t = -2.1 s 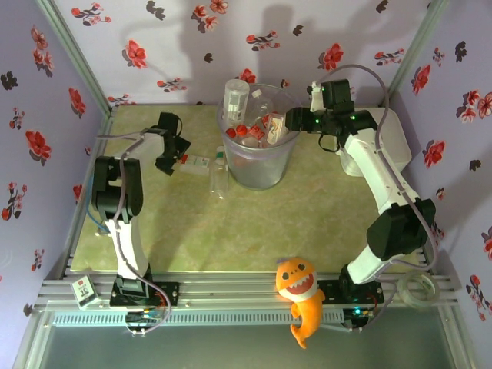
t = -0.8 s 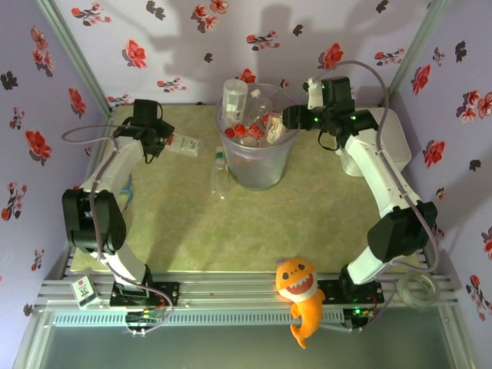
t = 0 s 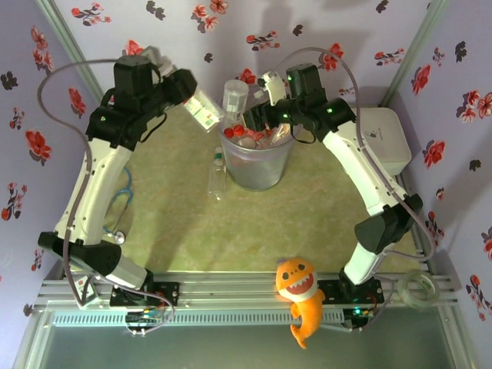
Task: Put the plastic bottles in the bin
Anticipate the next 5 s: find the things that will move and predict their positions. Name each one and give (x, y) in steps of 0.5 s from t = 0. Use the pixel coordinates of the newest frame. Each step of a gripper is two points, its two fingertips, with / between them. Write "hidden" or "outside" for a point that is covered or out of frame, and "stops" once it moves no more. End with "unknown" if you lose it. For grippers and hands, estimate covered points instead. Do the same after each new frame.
clear bottle with red and white label: (197, 104) (258, 90) (264, 108) (267, 114) stops
clear bottle with green neck band: (217, 175) (217, 175) (217, 175) (217, 175) (217, 175) (217, 175) (217, 175) (217, 175) (217, 175) (211, 172) (205, 164)
robot's left gripper: (174, 87)/(189, 78) (242, 65)/(258, 66) (253, 77)/(271, 83) (247, 79)/(275, 89) (236, 75)/(266, 82) (177, 117)/(202, 112) (183, 148)/(205, 141) (194, 173)/(218, 165) (200, 182)/(224, 176) (202, 186)/(220, 181) (197, 179)/(212, 175)
robot's right gripper: (245, 116)/(261, 108) (292, 101)/(310, 103) (291, 101)/(308, 104) (287, 106)/(303, 109) (282, 95)/(295, 97) (262, 94)/(275, 95) (262, 96)/(276, 96) (292, 96)/(309, 99) (294, 102)/(311, 105) stops

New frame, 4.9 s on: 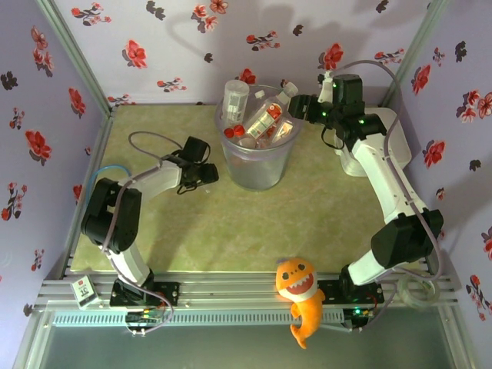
clear bottle with green neck band: (206, 169) (200, 146) (198, 128) (209, 131) (210, 126) (254, 82) (275, 60) (267, 73) (260, 84) (257, 91) (254, 98)
robot's left gripper: (198, 180)/(212, 176) (190, 161)/(205, 160) (194, 144)/(208, 150) (203, 146)/(216, 153) (203, 140)/(217, 147) (191, 125)/(216, 136) (201, 122)/(216, 120) (207, 118)/(217, 115) (215, 115)/(220, 113) stops
robot's right gripper: (292, 104)/(309, 108) (280, 104)/(296, 106) (216, 103)/(233, 103) (200, 102)/(215, 102) (205, 105)/(215, 105) (248, 58)/(257, 59) (294, 27)/(303, 30) (272, 45)/(281, 49) (256, 61)/(266, 62) (249, 72)/(259, 72) (245, 77)/(255, 75)

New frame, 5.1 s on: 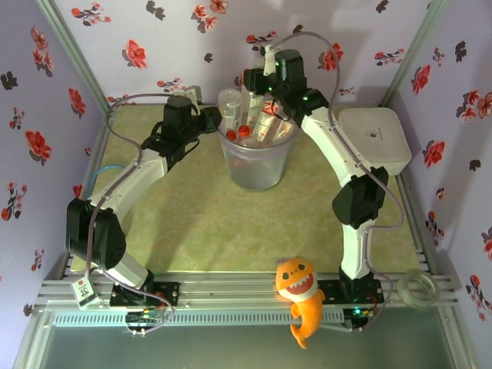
clear bottle with green neck band: (253, 99) (256, 101) (258, 95) (257, 92) stops
robot's left gripper: (214, 113)/(219, 112) (215, 113)/(220, 112) (215, 113)/(220, 111) (211, 113)/(222, 110) (178, 102)/(203, 94) (135, 153)/(163, 143) (119, 183)/(147, 174) (118, 181)/(145, 172) (127, 175)/(154, 169) stops
robot's right gripper: (245, 76)/(256, 75) (243, 83)/(260, 82) (255, 72)/(276, 73) (283, 76)/(305, 78) (323, 117)/(350, 124) (329, 158)/(357, 164) (332, 166)/(360, 170) (329, 169)/(356, 172) (334, 168)/(361, 174) stops

